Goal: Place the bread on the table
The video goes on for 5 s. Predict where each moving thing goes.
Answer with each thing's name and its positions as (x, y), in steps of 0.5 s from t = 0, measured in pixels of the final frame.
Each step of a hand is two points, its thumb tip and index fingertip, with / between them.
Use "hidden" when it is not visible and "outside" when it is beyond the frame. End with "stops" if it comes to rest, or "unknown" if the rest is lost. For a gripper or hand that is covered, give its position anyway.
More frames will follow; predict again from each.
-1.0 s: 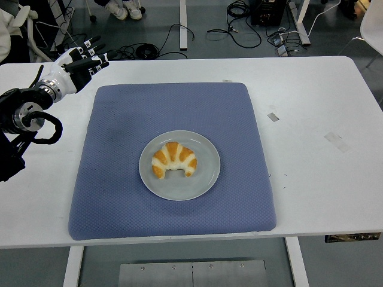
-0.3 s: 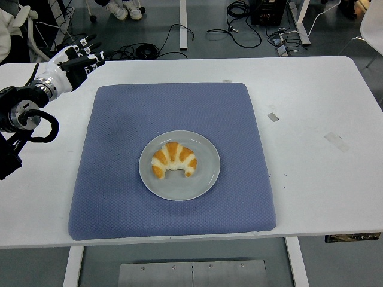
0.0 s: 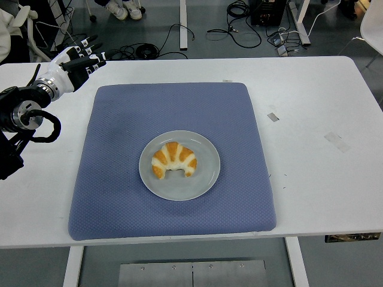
black and white robot hand: (114, 53)/(98, 36) (118, 48)/(100, 27) (115, 46)/(97, 25) (122, 59)/(108, 25) (133, 84)/(130, 39) (157, 118)/(172, 72) (170, 150)/(190, 107) (174, 163)/(198, 120) (170, 171)/(194, 135) (173, 173)/(196, 144) (169, 174)/(190, 149)

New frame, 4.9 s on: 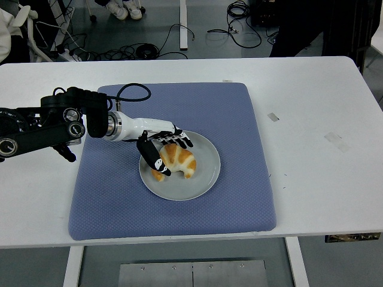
striped croissant bread: (174, 162) (168, 170) (154, 150) (126, 133) (114, 126) (116, 128) (121, 127) (124, 119) (125, 123) stops
black and white robot hand: (170, 175)/(193, 146) (168, 170)/(183, 156) (155, 150)/(169, 137) (127, 132)/(140, 118) (115, 125)/(127, 111) (117, 126)/(128, 113) (122, 126)/(132, 113) (126, 126)/(137, 96) (131, 105)/(136, 65) (115, 45)/(109, 15) (108, 23)/(97, 2)

